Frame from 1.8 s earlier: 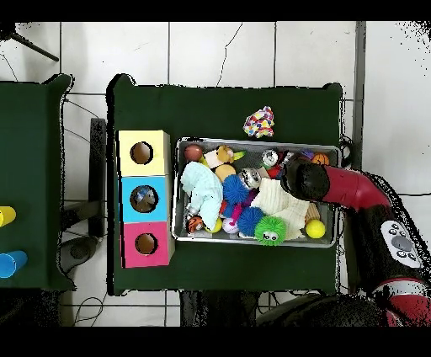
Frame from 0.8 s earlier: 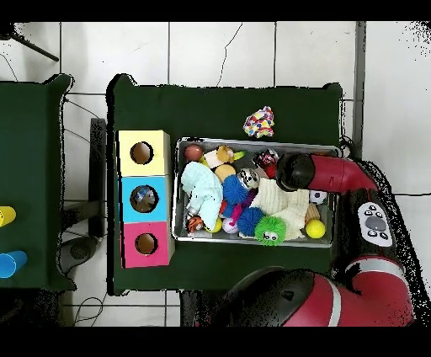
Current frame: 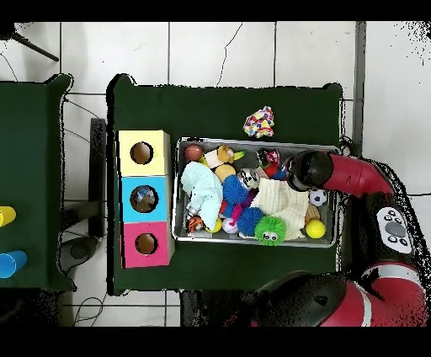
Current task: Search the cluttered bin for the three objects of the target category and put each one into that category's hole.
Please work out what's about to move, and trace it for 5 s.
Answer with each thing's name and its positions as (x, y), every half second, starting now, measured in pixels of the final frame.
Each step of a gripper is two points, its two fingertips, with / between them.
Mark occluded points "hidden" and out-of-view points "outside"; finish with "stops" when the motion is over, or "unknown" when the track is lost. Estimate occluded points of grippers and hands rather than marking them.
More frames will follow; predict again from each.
gripper: (304, 170)/(304, 170) (302, 172)/(302, 172) (296, 175)/(296, 175) (293, 173)/(300, 176) (291, 166)/(302, 171) (289, 164)/(300, 169) (289, 162)/(300, 167) (288, 160)/(300, 165) (288, 159)/(299, 164) (289, 161)/(296, 163) (294, 163)/(294, 163)

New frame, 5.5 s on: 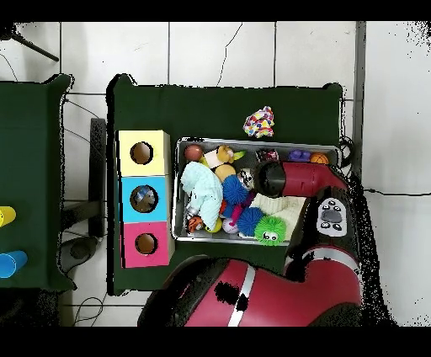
purple toy: (300, 156) (298, 156) (298, 155) (297, 155) (295, 155) (294, 155) (294, 156) stops
gripper: (290, 171)/(290, 171) (291, 174)/(291, 174) (285, 169)/(297, 174) (284, 171)/(296, 176) (287, 174)/(299, 179) (291, 174)/(303, 179) (298, 176)/(310, 182) (302, 176)/(313, 182) (300, 174)/(311, 180) (297, 173)/(308, 179) (286, 169)/(297, 175)

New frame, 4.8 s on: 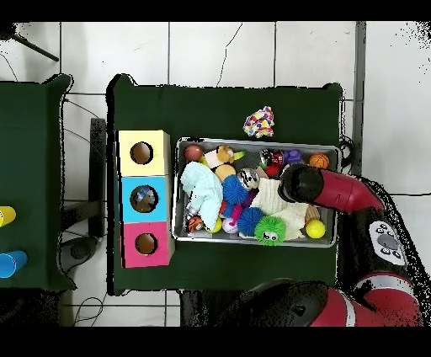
gripper: (291, 172)/(302, 178) (282, 168)/(293, 174) (285, 169)/(296, 176) (287, 170)/(297, 176) (288, 169)/(298, 175) (288, 166)/(299, 173) (290, 167)/(300, 173) (300, 163)/(311, 169) (302, 162)/(313, 168) (293, 165)/(303, 171) (290, 160)/(301, 166)

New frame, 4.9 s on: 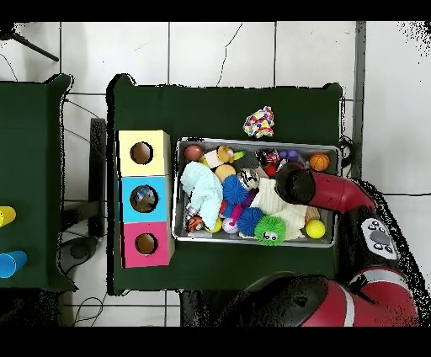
gripper: (289, 162)/(300, 168) (291, 160)/(302, 166) (290, 161)/(302, 166) (291, 162)/(302, 166) (305, 162)/(305, 162) (308, 170)/(308, 170) (307, 174)/(307, 174) (300, 171)/(312, 175) (302, 169)/(314, 173) (302, 172)/(314, 177) (298, 165)/(309, 171)

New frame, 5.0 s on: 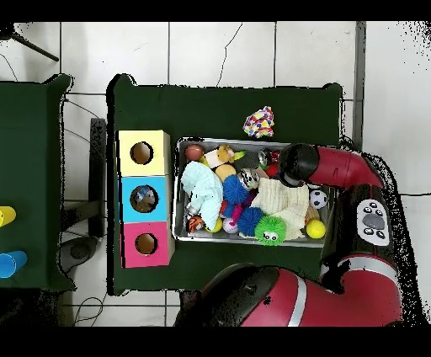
gripper: (298, 165)/(309, 171) (293, 157)/(305, 163) (289, 153)/(300, 159) (301, 155)/(314, 159) (319, 160)/(333, 163) (321, 163)/(334, 166) (309, 170)/(322, 173) stops

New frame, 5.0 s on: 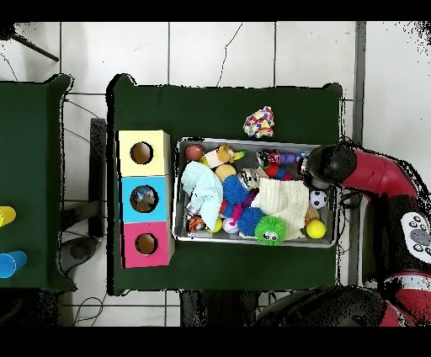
gripper: (307, 169)/(319, 172) (307, 169)/(320, 172) (307, 169)/(320, 172) (307, 169)/(320, 172) (309, 169)/(322, 172) (312, 168)/(324, 171) (315, 166)/(328, 168) (316, 163)/(329, 165) (319, 158)/(332, 161) (319, 158)/(332, 161) (315, 160)/(328, 163)

